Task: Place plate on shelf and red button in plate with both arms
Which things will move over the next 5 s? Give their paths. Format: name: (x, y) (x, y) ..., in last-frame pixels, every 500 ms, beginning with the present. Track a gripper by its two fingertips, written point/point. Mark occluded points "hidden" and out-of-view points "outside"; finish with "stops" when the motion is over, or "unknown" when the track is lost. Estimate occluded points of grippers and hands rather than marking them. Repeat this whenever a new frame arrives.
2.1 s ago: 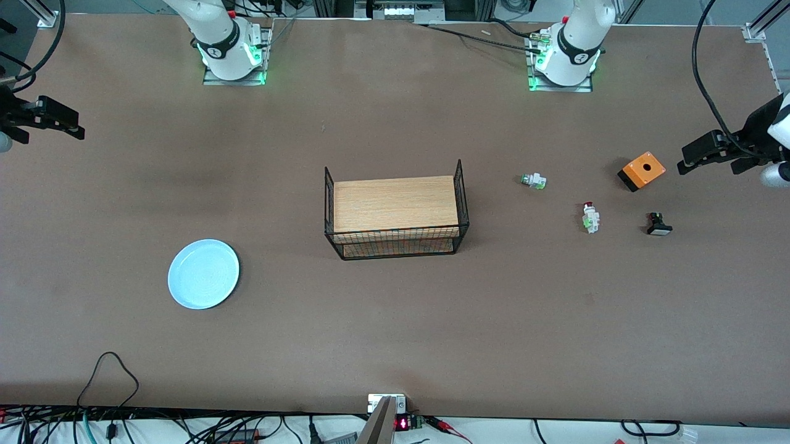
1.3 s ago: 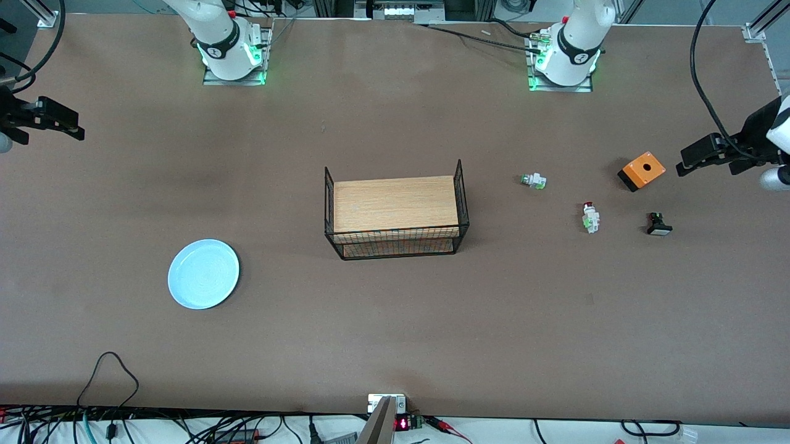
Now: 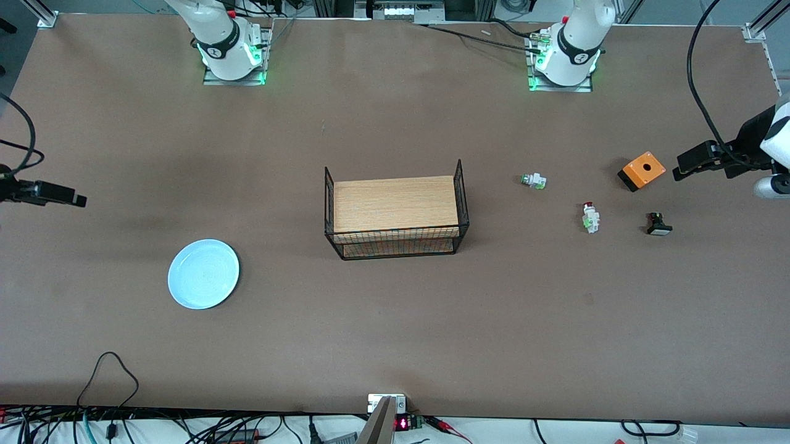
light blue plate: (204, 274) (204, 274) (204, 274) (204, 274) (204, 274) (205, 286) (204, 279) (187, 253) (172, 221) (189, 202) (249, 195)
robot's left gripper: (676, 176)/(724, 174) (676, 176)/(724, 174) (676, 176)/(724, 174) (676, 177)/(724, 175) (676, 178)/(724, 176) (677, 179)/(724, 176) (678, 179)/(725, 176) (675, 179)/(722, 177) (662, 188)/(707, 186) (646, 200)/(689, 197) (609, 206)/(646, 204)
robot's right gripper: (47, 202)/(84, 203) (98, 246)/(129, 248) (138, 273)/(166, 275) (147, 288)/(174, 287) (158, 292)/(177, 290) (170, 293)/(172, 292) (170, 281)/(171, 281) (151, 250)/(152, 250) (126, 212)/(127, 212) (126, 195)/(127, 195) (218, 185)/(219, 185)

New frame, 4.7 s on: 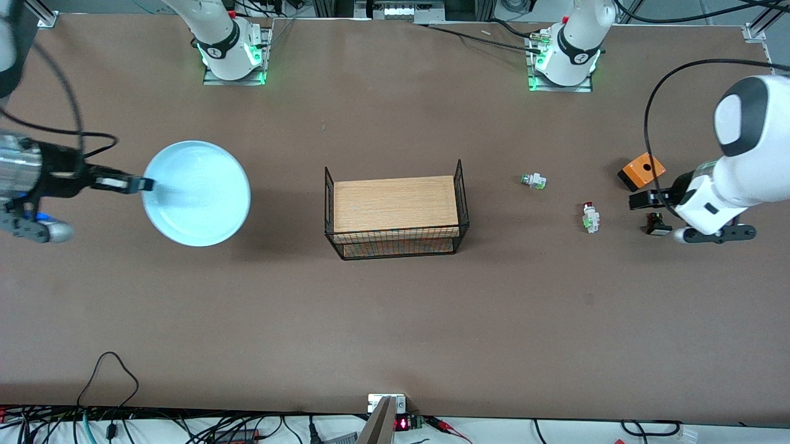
light blue plate: (196, 194) (289, 196) (354, 185) (371, 182) (387, 179) (404, 185) stops
red button with white body: (591, 218) (591, 218) (591, 218) (591, 218) (591, 218) (591, 218) (591, 218) (593, 219) (610, 210) (609, 197) (541, 168)
robot's left gripper: (631, 206)/(670, 203) (596, 206)/(631, 205) (581, 216)/(613, 214) (579, 218)/(610, 217) (578, 220)/(607, 218) (581, 219)/(601, 218) (585, 219)/(596, 218) (588, 220)/(599, 219) (615, 218)/(628, 218) (610, 194)/(624, 195) (529, 161)/(545, 164)
robot's right gripper: (151, 185)/(152, 185) (249, 181)/(250, 182) (313, 168)/(314, 168) (337, 162)/(338, 162) (351, 167)/(352, 168) (370, 178)/(371, 179) (363, 180)/(378, 184) (355, 176)/(388, 184) (322, 162)/(360, 174) (201, 173)/(246, 180) (78, 169)/(126, 170)

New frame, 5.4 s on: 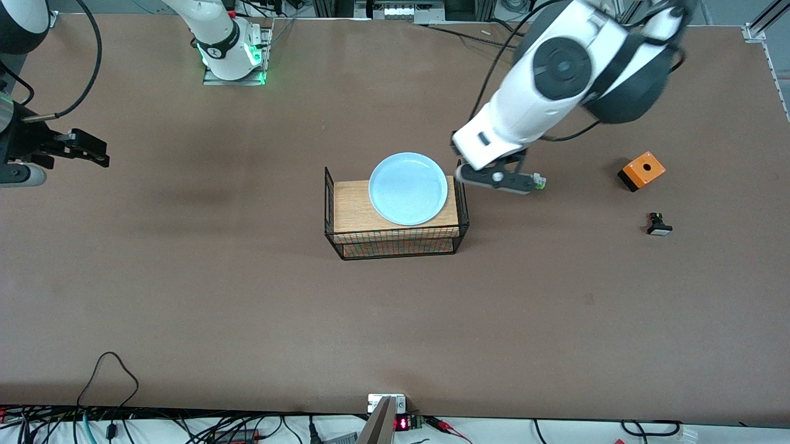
robot's left gripper: (462, 160)/(477, 163) (423, 182)/(436, 184) (415, 188)/(428, 190) (406, 187)/(426, 191) (402, 186)/(442, 194) (535, 189)/(582, 185) (651, 208)/(695, 201) (633, 205)/(678, 199) (644, 203)/(691, 201) (668, 200)/(715, 196) (675, 200)/(724, 198)
robot's right gripper: (54, 164)/(105, 163) (51, 171)/(101, 171) (36, 172)/(85, 174) (30, 177)/(80, 179) (36, 178)/(86, 179) (68, 172)/(118, 169) (72, 171)/(122, 168) (69, 171)/(119, 168) stops

